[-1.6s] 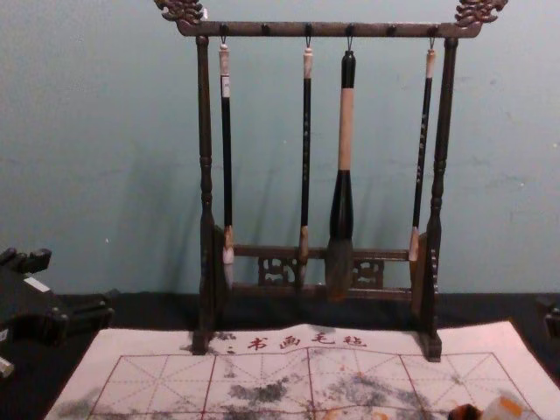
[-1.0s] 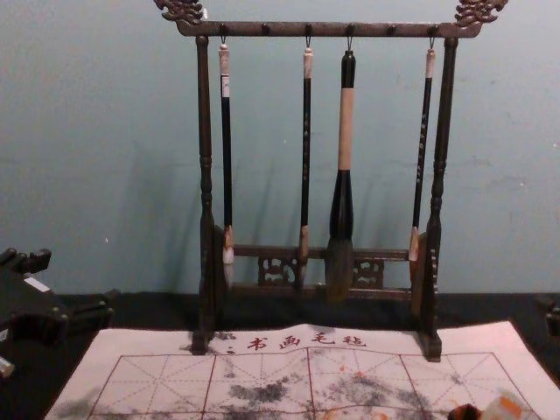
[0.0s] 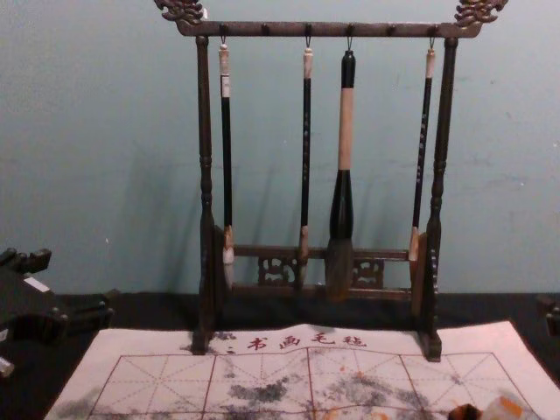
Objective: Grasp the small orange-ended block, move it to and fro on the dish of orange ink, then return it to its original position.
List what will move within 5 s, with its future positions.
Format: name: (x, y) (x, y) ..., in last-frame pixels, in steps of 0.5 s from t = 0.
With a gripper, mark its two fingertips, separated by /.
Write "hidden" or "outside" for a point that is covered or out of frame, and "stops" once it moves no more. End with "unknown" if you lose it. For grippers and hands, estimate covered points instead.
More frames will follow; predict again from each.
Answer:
robot's right gripper: (545, 301)/outside (547, 297)/outside (549, 303)/outside outside (532, 414)/(556, 353) outside/(534, 375) outside/(527, 376) outside/(521, 379) outside/(521, 380) outside/(515, 387) (510, 408)/(514, 399)

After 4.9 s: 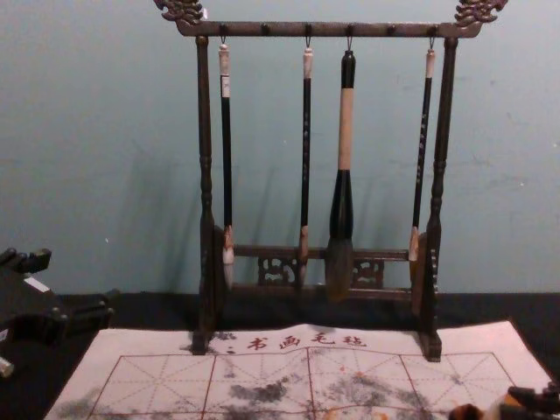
small orange-ended block: (498, 415) (496, 413) (494, 411) (491, 393) (488, 363) (458, 367) (417, 394) (409, 415) hidden hidden hidden
robot's right gripper: (507, 411)/(514, 397) (512, 407)/(515, 401) (512, 407)/(515, 401) (515, 382)/(517, 377) (526, 336)/(529, 331) (478, 335)/(481, 328) (431, 372)/(433, 364) (420, 417)/(421, 408) outside outside outside

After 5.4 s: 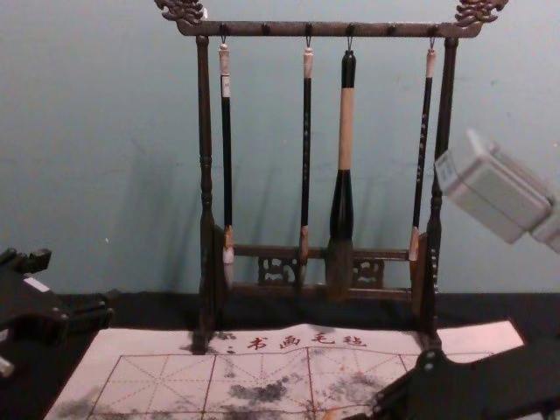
small orange-ended block: hidden (359, 418) (391, 418) hidden hidden hidden (389, 418) hidden hidden hidden hidden
robot's right gripper: outside outside outside/(392, 416) outside outside outside (397, 418)/(398, 409) outside outside outside (379, 416)/(379, 406)

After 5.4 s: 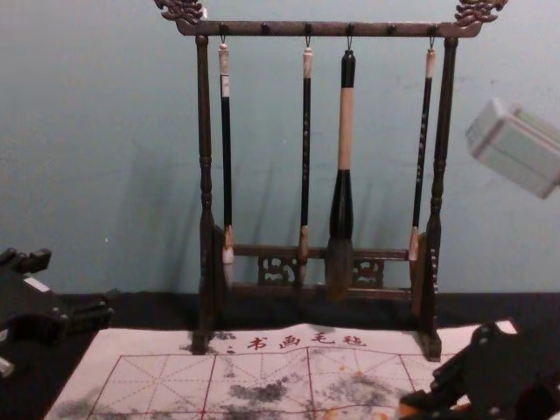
small orange-ended block: (405, 418) hidden hidden hidden (373, 417) (379, 418) (391, 418) (413, 410) (453, 388) (493, 367) (496, 382)
robot's right gripper: outside/(406, 411) outside outside outside outside/(367, 412) outside/(393, 413) outside (409, 399)/(409, 389) (471, 355)/(472, 348) (509, 334)/(510, 327) (507, 353)/(509, 347)

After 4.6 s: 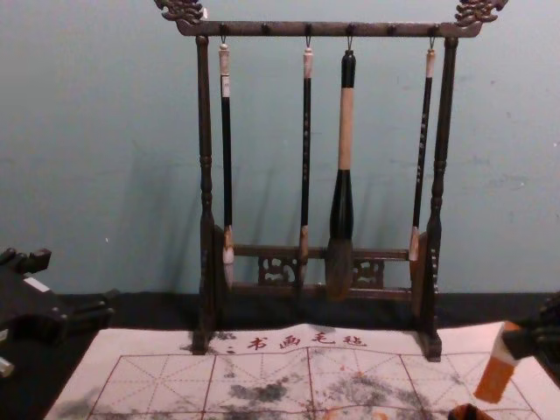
small orange-ended block: (501, 362) (495, 387) (492, 406) (487, 414) (486, 416) (486, 416) (488, 416) (495, 414) stops
robot's right gripper: (511, 338)/(512, 331) (505, 362)/(507, 355) (500, 387)/(501, 380) (493, 400)/(495, 393) (490, 402)/(491, 395) (490, 401)/(491, 394) (486, 407)/(490, 389) outside/(491, 376) outside/(494, 369) (462, 374)/(487, 319) (504, 272)/outside

